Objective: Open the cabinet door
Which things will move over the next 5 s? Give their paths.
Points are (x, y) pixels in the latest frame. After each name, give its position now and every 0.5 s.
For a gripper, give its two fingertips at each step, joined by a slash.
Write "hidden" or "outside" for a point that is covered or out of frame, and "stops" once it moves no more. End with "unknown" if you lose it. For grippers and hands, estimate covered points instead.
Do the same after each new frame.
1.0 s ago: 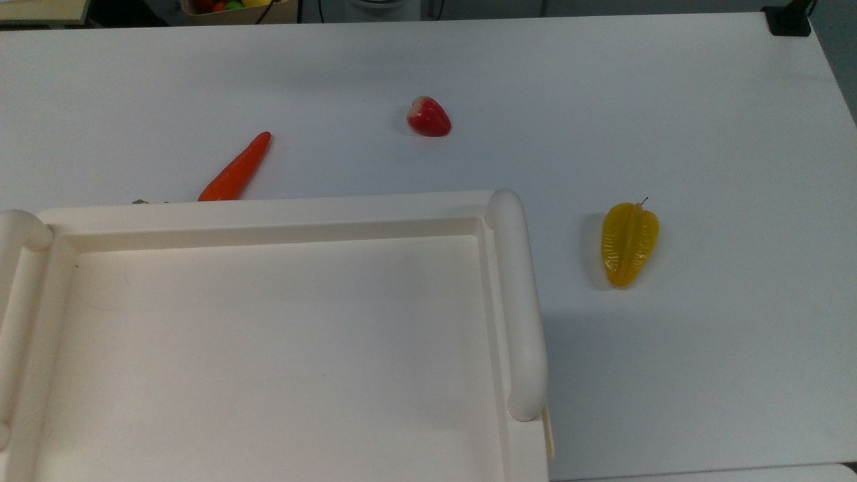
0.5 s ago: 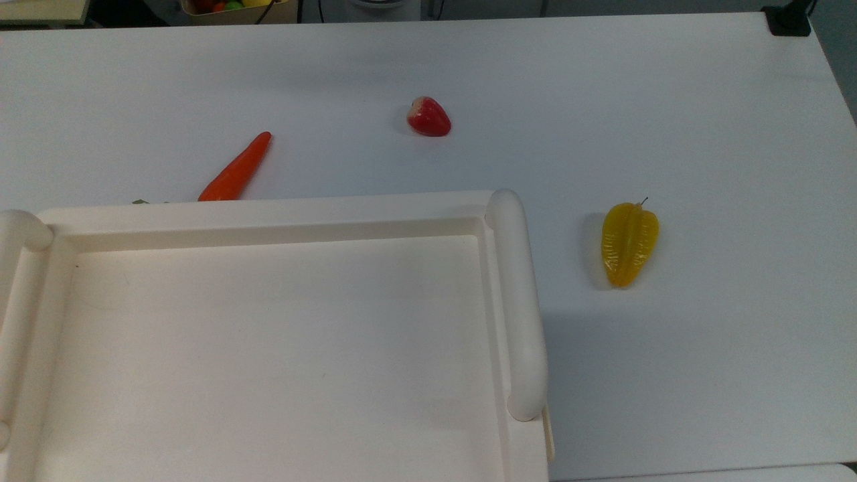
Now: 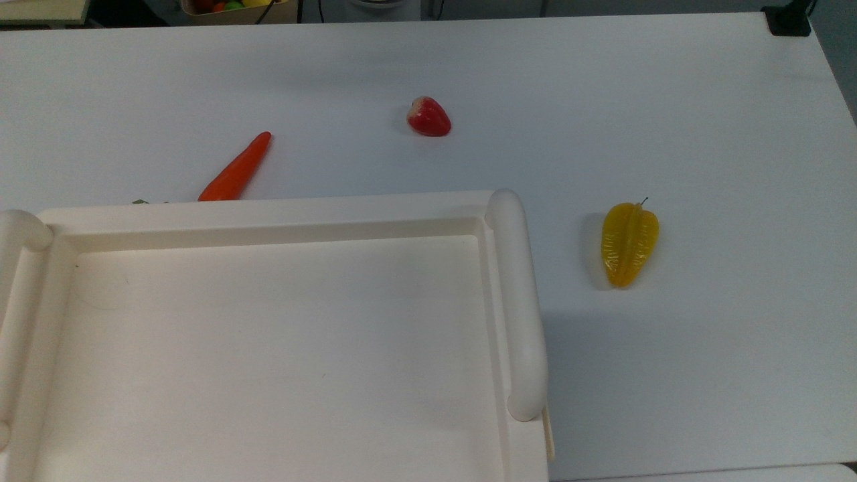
gripper: outside outside outside outside outside (247, 48)/(326, 40) (274, 106)/(361, 102) (318, 150)/(408, 145) (338, 190)/(427, 186) (358, 208)/(438, 205) (383, 218)/(436, 216)

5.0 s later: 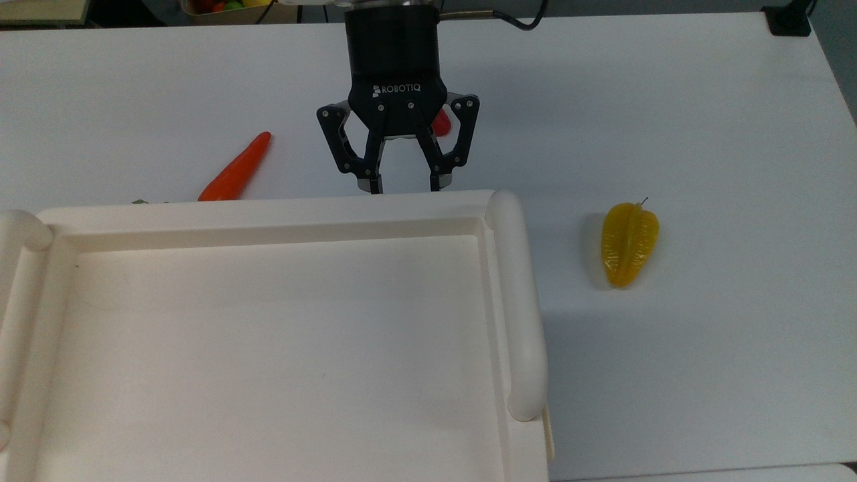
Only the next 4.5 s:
white cabinet door: hidden hidden hidden hidden hidden (308, 236) (296, 221) (285, 205) (277, 195) (272, 189)
gripper: (383, 218)/(436, 215) (389, 234)/(443, 232) (396, 241)/(447, 240) (423, 243)/(439, 242) (423, 242)/(439, 241) (417, 207)/(432, 206) (385, 173)/(395, 173) (251, 112)/(315, 125) (211, 47)/(283, 65) (222, 38)/(293, 57)

